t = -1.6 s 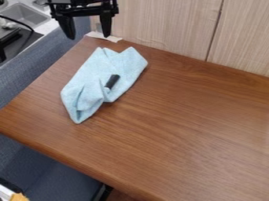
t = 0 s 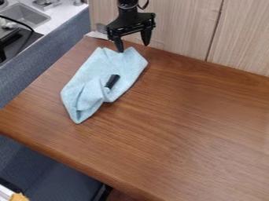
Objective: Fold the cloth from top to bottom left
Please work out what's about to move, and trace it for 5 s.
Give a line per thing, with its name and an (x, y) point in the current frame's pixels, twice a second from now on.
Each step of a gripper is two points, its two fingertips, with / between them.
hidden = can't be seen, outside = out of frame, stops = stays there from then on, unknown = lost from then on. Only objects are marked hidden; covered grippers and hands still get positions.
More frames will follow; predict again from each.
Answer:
light blue cloth: (102, 81) (102, 81) (102, 82) (102, 82) (102, 87) (100, 90) (96, 91) (92, 93) (91, 96) (93, 96) (97, 94)
black handle-shaped object: (112, 82) (112, 82) (114, 81) (117, 76) (115, 78) (108, 85) (103, 90) hidden hidden hidden hidden
black robot gripper: (121, 52)/(147, 46) (128, 58)/(142, 54) (130, 56)/(138, 54) (128, 43)/(134, 42) (121, 36)/(128, 35) (100, 50)/(108, 49) (75, 78)/(83, 76) (61, 104)/(69, 102) (65, 117)/(74, 114) (61, 116)/(78, 111) (53, 112)/(86, 104)

